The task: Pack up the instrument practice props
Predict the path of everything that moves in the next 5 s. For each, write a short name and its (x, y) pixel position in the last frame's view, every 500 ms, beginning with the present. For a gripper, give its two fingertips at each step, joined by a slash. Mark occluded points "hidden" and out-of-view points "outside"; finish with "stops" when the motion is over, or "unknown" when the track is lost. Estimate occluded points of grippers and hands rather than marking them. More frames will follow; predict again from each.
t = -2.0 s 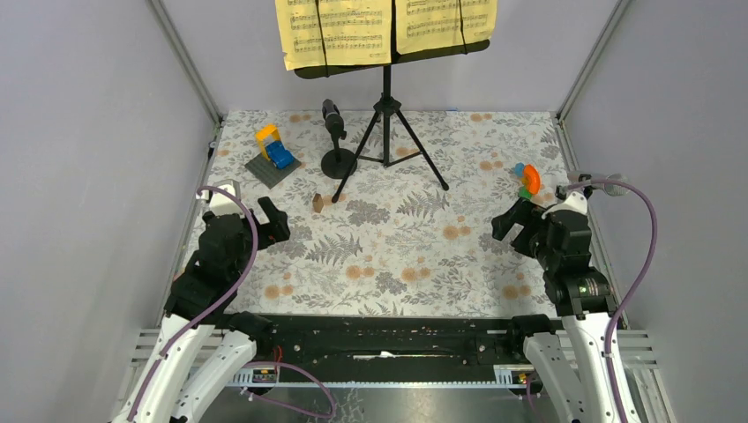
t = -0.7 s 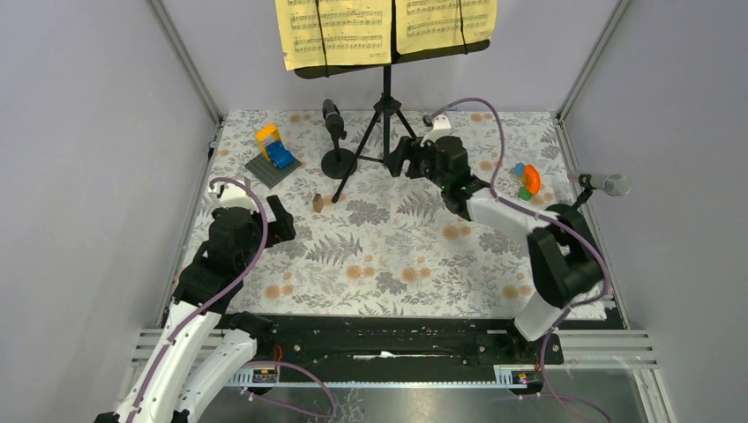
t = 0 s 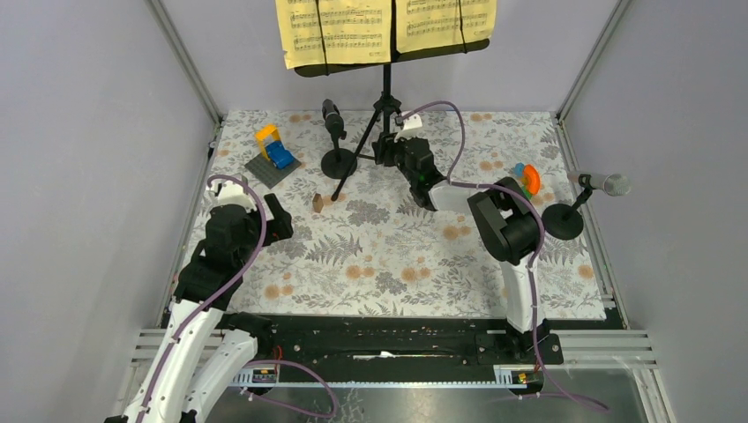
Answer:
black tripod music stand: (387, 72) (385, 69) (394, 78) (411, 96) (407, 113) (404, 129) (415, 131) stops
yellow sheet music page: (334, 32) (333, 29) (343, 39) (356, 59) (342, 74) (328, 90) (345, 93) stops
yellow sheet music page: (445, 23) (442, 20) (455, 28) (480, 47) (483, 63) (485, 78) (503, 81) stops
robot's left gripper: (254, 223)/(289, 214) (253, 223)/(287, 214) (253, 222)/(287, 214) (253, 223)/(287, 214) (253, 222)/(287, 214) (251, 222)/(285, 213) (250, 222)/(284, 213) (252, 220)/(286, 212) (263, 207)/(294, 205) (210, 205)/(245, 199) (182, 207)/(219, 202)
robot's right gripper: (374, 143)/(391, 139) (381, 129)/(385, 128) (390, 143)/(395, 141) (400, 180)/(405, 178) (401, 215)/(406, 214) (401, 234)/(406, 232) (400, 233)/(417, 227) (399, 253)/(417, 242) (418, 262)/(441, 249) (441, 263)/(463, 247) (424, 276)/(444, 246)

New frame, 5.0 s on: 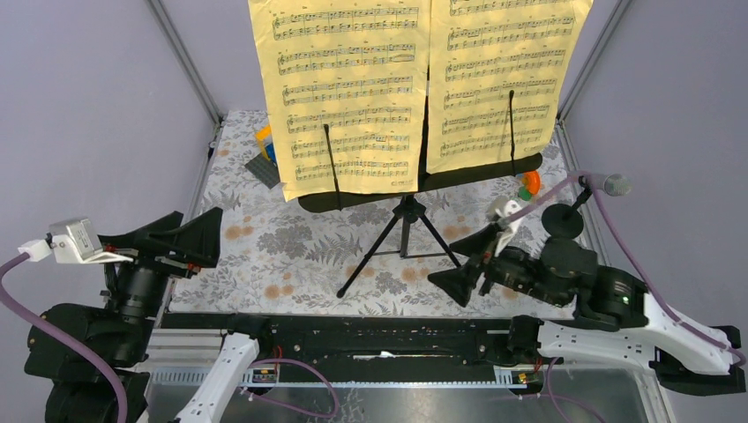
black tripod music stand: (415, 131) (415, 131) (415, 131) (413, 128) (410, 121) (400, 110) (391, 100) (386, 93) stops
yellow sheet music page: (345, 93) (345, 93) (345, 93) (344, 91) (343, 84) (336, 76) (329, 66) (325, 61) stops
yellow sheet music page: (503, 81) (503, 81) (503, 81) (499, 78) (491, 71) (476, 62) (463, 55) (455, 50) stops
robot's left gripper: (181, 208)/(219, 203) (208, 194)/(244, 192) (229, 206)/(263, 202) (235, 209)/(269, 204) (236, 210)/(270, 205) (236, 210)/(270, 205) (235, 211)/(269, 205) (205, 196)/(245, 191) (228, 157)/(266, 173) (289, 113)/(322, 123) (288, 103)/(322, 106)
robot's right gripper: (426, 274)/(446, 245) (416, 265)/(436, 230) (400, 267)/(418, 252) (393, 253)/(411, 246) (400, 233)/(408, 232) (392, 211)/(398, 210) (384, 193)/(392, 192) (384, 222)/(395, 216) (380, 228)/(392, 212) (370, 159)/(392, 143) (382, 110)/(402, 102)

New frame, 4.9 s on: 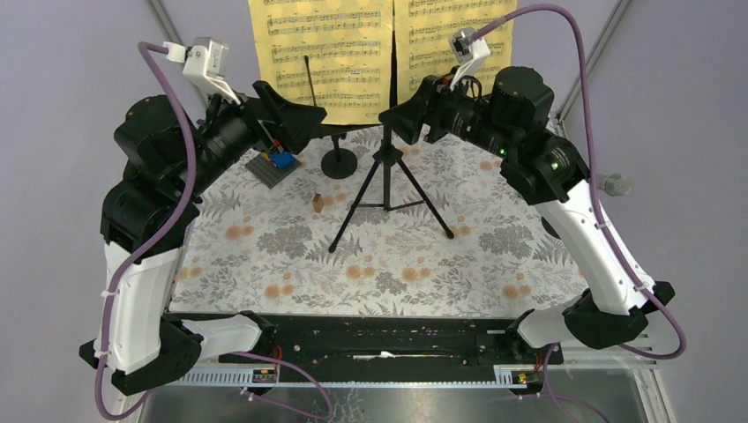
yellow sheet music page: (325, 61) (325, 61) (325, 61) (325, 61) (323, 62) (321, 64) (335, 68) (367, 100) (408, 154) (450, 209) (469, 210)
robot's left gripper: (289, 104)/(324, 108) (295, 99)/(328, 102) (302, 98)/(334, 101) (311, 97)/(341, 99) (322, 94)/(345, 96) (328, 91)/(342, 92) (332, 94)/(332, 94) (329, 97)/(329, 97) (324, 99)/(328, 100) (310, 104)/(334, 109) (272, 122)/(302, 129)
robot's right gripper: (380, 114)/(399, 106) (384, 91)/(401, 85) (372, 78)/(387, 73) (367, 64)/(375, 60) (367, 49)/(370, 48) (366, 53)/(366, 53) (370, 59)/(370, 59) (436, 103)/(436, 103) (471, 178)/(471, 178) (491, 224)/(491, 224) (509, 221)/(509, 221)

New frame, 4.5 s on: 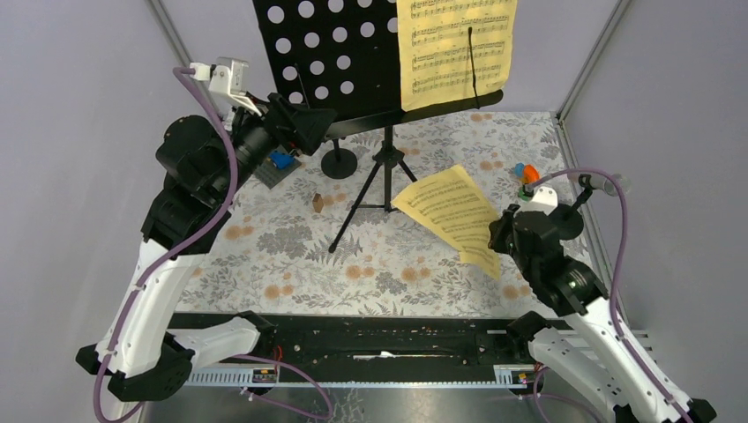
yellow sheet music page: (453, 214) (470, 210) (487, 206) stops
robot's left gripper: (309, 105)/(334, 109) (270, 124)/(300, 131) (271, 137)/(302, 143) (272, 131)/(305, 140) (305, 113)/(338, 126) (309, 104)/(343, 117) (280, 76)/(315, 87) (361, 73)/(393, 83) (384, 77)/(419, 79) (395, 74)/(432, 74) (413, 77)/(432, 79)
robot's right gripper: (492, 224)/(492, 224) (512, 220)/(512, 220) (514, 210)/(514, 210) (505, 197)/(533, 205) (537, 163)/(574, 179) (527, 167)/(565, 176) (524, 165)/(563, 170) (511, 165)/(548, 167) (510, 156)/(545, 156) (512, 159)/(547, 158) (501, 145)/(531, 141)

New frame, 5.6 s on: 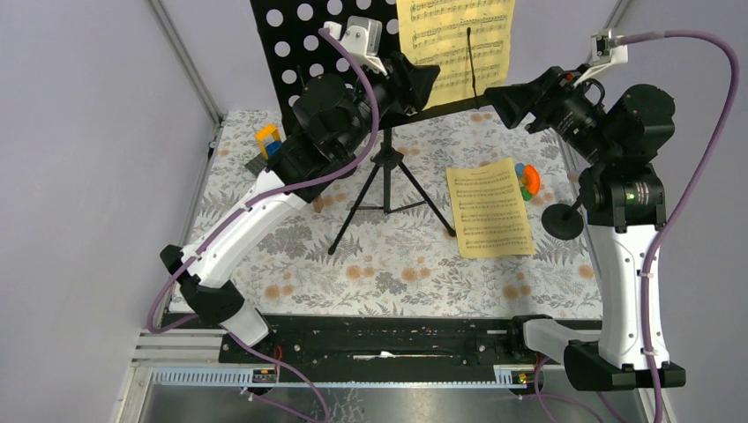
yellow sheet music page: (455, 51) (457, 51) (460, 51) (462, 51) (445, 54) (392, 54) (382, 71) (394, 90) (421, 90) (432, 91) (432, 91)
robot's left gripper: (413, 59)/(436, 64) (426, 50)/(438, 53) (435, 50)/(435, 50) (435, 49)/(435, 49) (421, 56)/(421, 56) (375, 50)/(375, 50) (356, 77)/(356, 77) (358, 134)/(358, 134) (387, 133)/(387, 133) stops
robot's right gripper: (488, 88)/(511, 85) (475, 70)/(488, 68) (471, 62)/(476, 62) (466, 59)/(467, 59) (472, 62)/(472, 61) (471, 65)/(474, 63) (475, 78)/(491, 63) (476, 98)/(481, 66) (449, 131)/(442, 96) (444, 134)/(445, 103) (453, 115)/(453, 101)

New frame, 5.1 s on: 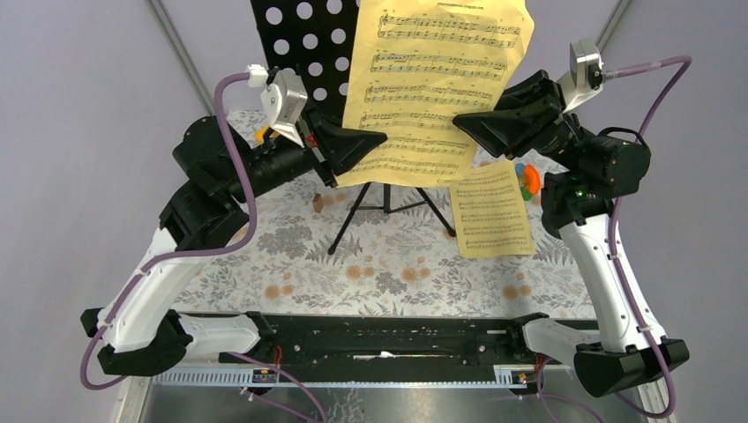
yellow sheet music page: (432, 91) (426, 93) (446, 115) (469, 174) (485, 214) (486, 212) stops
robot's left gripper: (386, 132)/(386, 132) (380, 136)/(380, 136) (337, 134)/(362, 168) (290, 165)/(319, 194) (283, 190)/(315, 214) (286, 191)/(318, 215) (291, 194)/(323, 217) (289, 195)/(322, 217) (257, 202)/(293, 209) (275, 223)/(308, 223) (324, 206)/(357, 213)
robot's right gripper: (454, 115)/(454, 103) (455, 108)/(455, 108) (487, 138)/(487, 138) (504, 212)/(504, 212) (489, 195)/(489, 195) (491, 185)/(491, 185) (490, 184)/(490, 184) (499, 185)/(527, 183) (504, 166)/(539, 175) (469, 203)/(495, 214) (464, 213)/(485, 223)

